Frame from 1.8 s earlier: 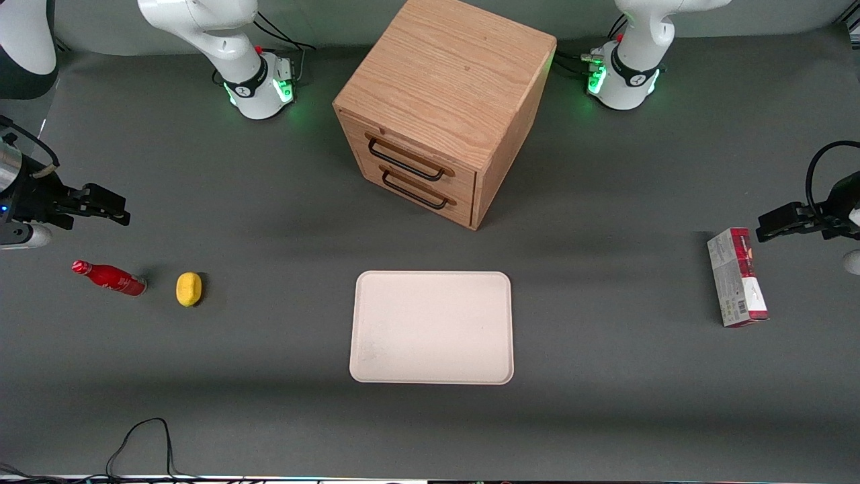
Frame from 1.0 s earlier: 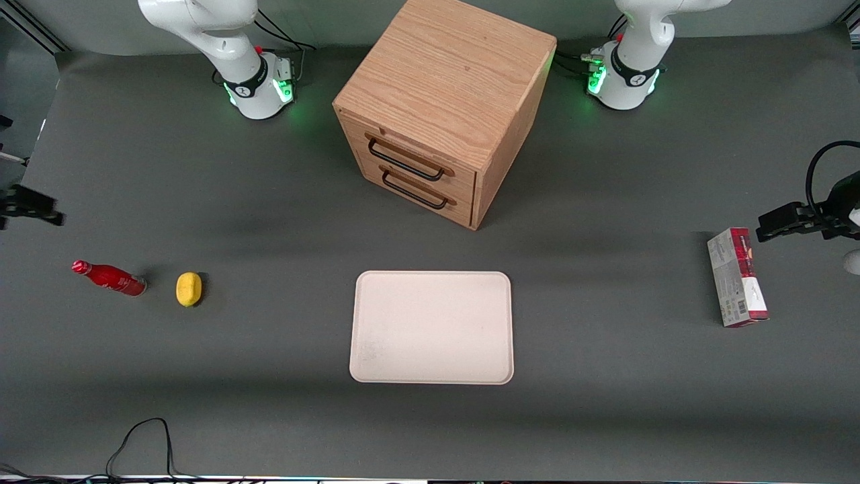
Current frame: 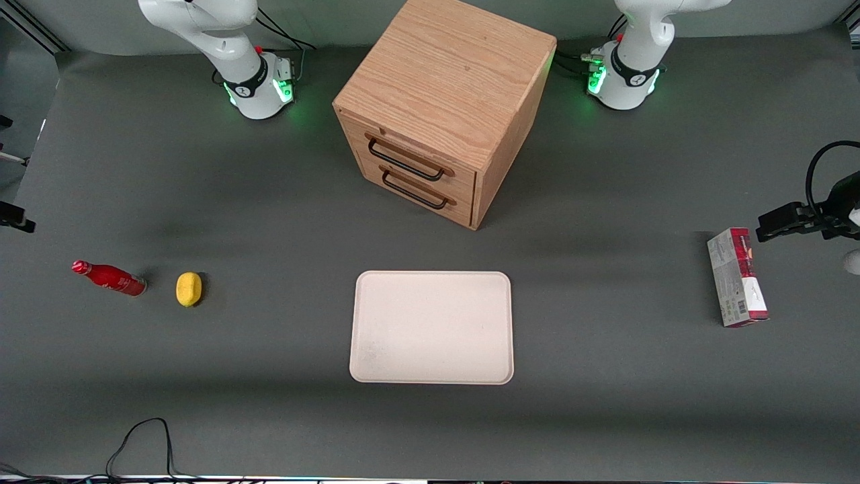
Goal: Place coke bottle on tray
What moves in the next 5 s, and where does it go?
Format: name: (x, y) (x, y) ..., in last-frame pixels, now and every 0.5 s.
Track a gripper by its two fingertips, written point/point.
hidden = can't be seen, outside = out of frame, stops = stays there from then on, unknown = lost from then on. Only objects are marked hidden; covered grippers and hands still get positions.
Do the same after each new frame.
red coke bottle: (112, 278) (112, 278) (112, 278) (112, 278) (112, 278) (107, 278) (83, 278) (51, 266) (8, 234) (114, 243) (226, 254)
gripper: outside/(32, 229) (36, 254)/(75, 248) (57, 269)/(94, 264) (61, 271)/(98, 266) (73, 272)/(98, 269) (80, 273)/(95, 271) (44, 275)/(58, 271) (6, 261)/(22, 257) outside (54, 250)/(74, 242) (250, 255)/(267, 246)

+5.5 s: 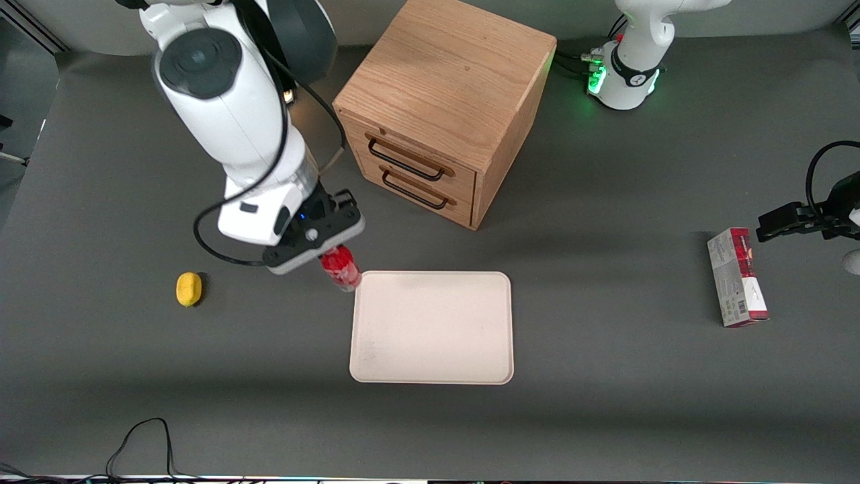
red coke bottle: (339, 265) (359, 335) (367, 344) stops
gripper: (321, 253)/(338, 244) (341, 323)/(356, 315) (356, 342)/(370, 335) (357, 342)/(370, 335) (349, 346)/(379, 330) (330, 330)/(373, 308) (266, 267)/(318, 244) (147, 253)/(201, 240) (89, 225)/(140, 219) (79, 225)/(128, 221) (75, 224)/(125, 222)

